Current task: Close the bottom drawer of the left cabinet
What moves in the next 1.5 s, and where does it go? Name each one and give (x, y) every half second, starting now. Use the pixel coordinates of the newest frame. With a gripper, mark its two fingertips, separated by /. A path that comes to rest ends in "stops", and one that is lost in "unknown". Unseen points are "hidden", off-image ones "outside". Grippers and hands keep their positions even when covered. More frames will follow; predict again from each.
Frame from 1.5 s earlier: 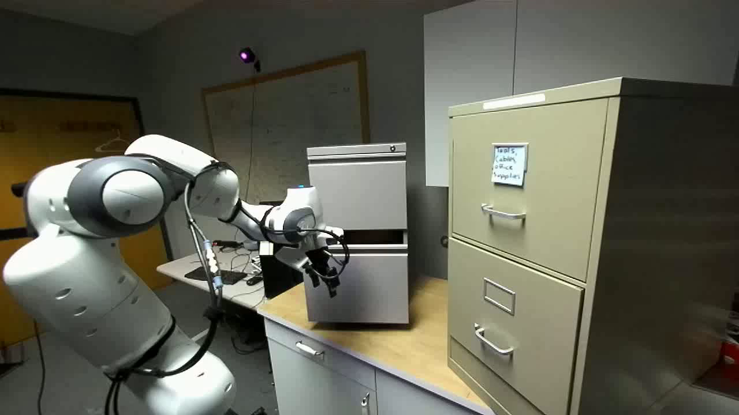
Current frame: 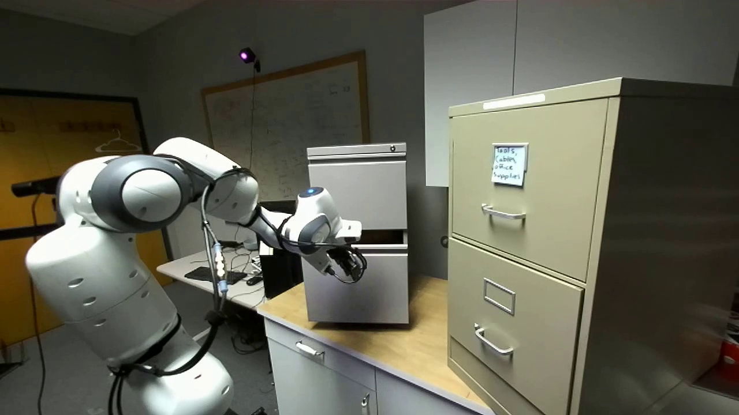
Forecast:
gripper: (357, 280)/(349, 274) (366, 269)/(366, 269) (365, 257)/(365, 256) (370, 246)/(370, 246)

